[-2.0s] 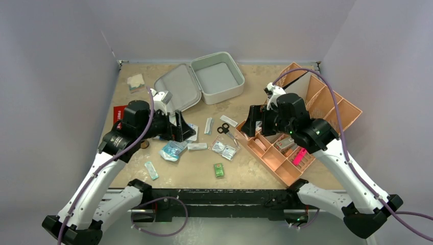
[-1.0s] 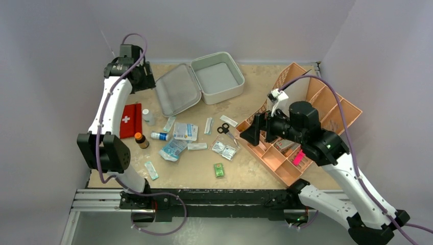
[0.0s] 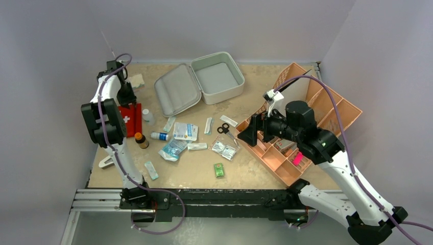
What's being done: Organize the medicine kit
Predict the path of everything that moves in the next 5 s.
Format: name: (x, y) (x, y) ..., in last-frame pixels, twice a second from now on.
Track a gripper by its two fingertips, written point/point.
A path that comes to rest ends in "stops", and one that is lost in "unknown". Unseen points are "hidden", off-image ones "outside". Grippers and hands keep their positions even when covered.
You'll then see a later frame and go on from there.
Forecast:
red first aid pouch: (131, 121) (131, 121) (130, 122) (130, 122) (129, 122) (129, 123) (129, 123) (131, 122) (127, 114) (123, 98) (151, 94)
robot's left gripper: (131, 108)/(135, 106) (132, 113)/(137, 112) (131, 115)/(135, 114) (132, 114)/(133, 114) (126, 107)/(127, 107) (125, 117)/(139, 112) (129, 119)/(142, 115) (136, 116)/(137, 116) (132, 106)/(133, 106) (122, 80)/(123, 80) (148, 76)/(149, 75)
robot's right gripper: (238, 135)/(253, 127) (239, 134)/(255, 126) (240, 133)/(255, 126) (240, 131)/(257, 124) (239, 130)/(255, 124) (237, 129)/(253, 124) (238, 129)/(254, 123) (238, 129)/(255, 123) (239, 129)/(255, 123) (241, 123)/(258, 119) (238, 119)/(251, 117)

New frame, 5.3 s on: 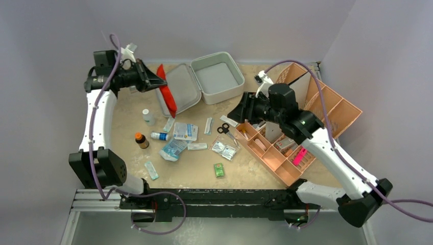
red first aid pouch: (166, 91) (181, 100) (190, 107) (199, 115) (205, 120) (210, 125) (210, 127) (206, 125) (202, 122) (203, 122) (210, 124)
robot's left gripper: (166, 82)/(167, 82) (193, 99)/(194, 99) (203, 107)/(204, 106) (204, 108)/(204, 108) (201, 110)/(205, 108) (196, 117)/(203, 115) (204, 124)/(211, 122) (203, 121)/(204, 121) (201, 121)/(202, 120) stops
robot's right gripper: (228, 115)/(238, 115) (204, 113)/(216, 112) (199, 116)/(206, 115) (200, 116)/(206, 116) (207, 120)/(207, 120) (217, 124)/(217, 124) (215, 124)/(215, 124) (208, 124)/(218, 123) (201, 116)/(214, 116) (202, 113)/(211, 114) (215, 117)/(215, 117)

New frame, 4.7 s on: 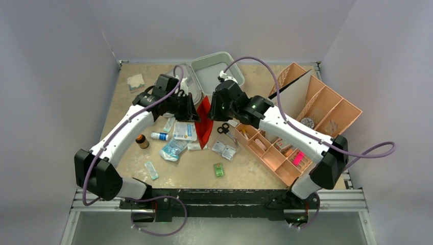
red first aid pouch: (204, 122) (215, 125) (226, 126) (237, 127) (247, 129) (253, 130) (255, 131) (251, 132) (241, 131) (233, 131) (232, 131)
white and teal bandage packet: (197, 146) (197, 146) (197, 146) (197, 146) (197, 146) (197, 146) (198, 146) (207, 135) (221, 119) (228, 119) (228, 123)
robot's left gripper: (200, 120)/(201, 120) (197, 124)/(203, 124) (192, 125)/(200, 130) (196, 137)/(200, 143) (202, 138)/(205, 147) (200, 142)/(203, 151) (202, 145)/(202, 146) (209, 128)/(210, 128) (218, 110)/(219, 111) (225, 112)/(226, 112) (223, 114)/(224, 114)
robot's right gripper: (208, 115)/(212, 116) (219, 117)/(219, 117) (230, 120)/(230, 120) (241, 122)/(241, 122) (252, 122)/(252, 122) (257, 123)/(257, 123) (262, 123)/(262, 123) (257, 127)/(257, 127) (245, 126)/(245, 126) (237, 125)/(237, 125) (235, 125)/(235, 125)

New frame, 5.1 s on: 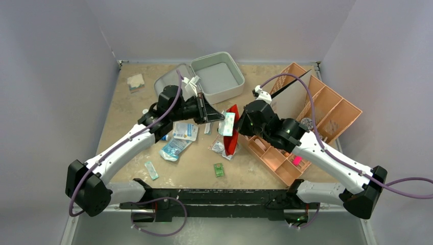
red first aid pouch: (231, 131) (228, 129) (228, 130) (233, 132) (238, 133) (243, 133) (243, 135) (242, 135) (240, 137) (236, 138) (229, 136)
white and teal bandage packet: (227, 124) (227, 131) (225, 133) hidden hidden hidden hidden hidden hidden hidden hidden
white and teal bandage packet: (208, 126) (208, 126) (208, 126) (208, 126) (208, 126) (208, 126) (208, 126) (208, 125) (208, 121) (212, 113) (220, 120)
robot's left gripper: (224, 117)/(224, 117) (229, 125)/(229, 125) (225, 127)/(230, 128) (215, 121)/(224, 123) (201, 122)/(210, 122) (205, 122)/(212, 123) (206, 124)/(212, 125) (208, 126)/(209, 126) (209, 120)/(210, 120) (210, 114)/(211, 114) (217, 119)/(217, 119)
robot's right gripper: (235, 125)/(235, 125) (233, 124)/(233, 124) (233, 125)/(233, 125) (233, 127)/(233, 127) (242, 126)/(242, 126) (247, 128)/(247, 128) (247, 129)/(247, 129) (246, 129)/(246, 129) (244, 131)/(244, 131) (239, 132)/(239, 132) (233, 131)/(233, 131)

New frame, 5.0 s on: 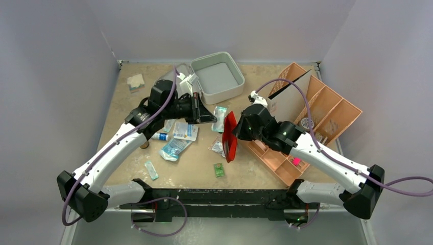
red first aid pouch: (229, 137) (227, 135) (224, 133) (225, 132) (224, 132) (228, 132) (236, 133) (252, 137) (252, 140) stops
white and teal bandage packet: (219, 119) (221, 122) (222, 124) (223, 129) (223, 132) (225, 137) (232, 138) (248, 141) (248, 145) stops
robot's left gripper: (216, 119)/(217, 119) (221, 124)/(221, 123) (219, 123)/(220, 123) (222, 129)/(223, 129) (222, 132)/(225, 132) (221, 127)/(227, 128) (209, 123)/(216, 125) (200, 117)/(209, 117) (169, 138)/(185, 134) (151, 163)/(165, 155) (148, 173)/(161, 163)
robot's right gripper: (233, 131)/(233, 131) (229, 127)/(229, 127) (227, 126)/(227, 126) (228, 126)/(228, 126) (228, 126)/(228, 126) (232, 127)/(232, 127) (239, 127)/(239, 127) (256, 130)/(256, 130) (255, 135)/(255, 135) stops

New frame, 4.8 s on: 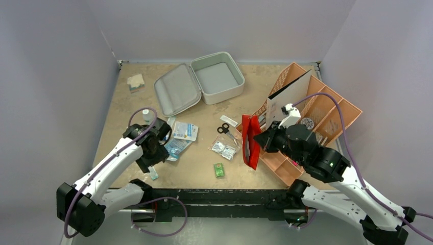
robot's left gripper: (149, 170)/(162, 161) (149, 173)/(160, 163) (150, 174)/(160, 164) (151, 172)/(160, 162) (148, 172)/(157, 161) (149, 171)/(156, 161) (153, 169)/(160, 160) (154, 169)/(162, 160) (157, 166)/(164, 158) (151, 169)/(155, 162) (152, 171)/(153, 170)

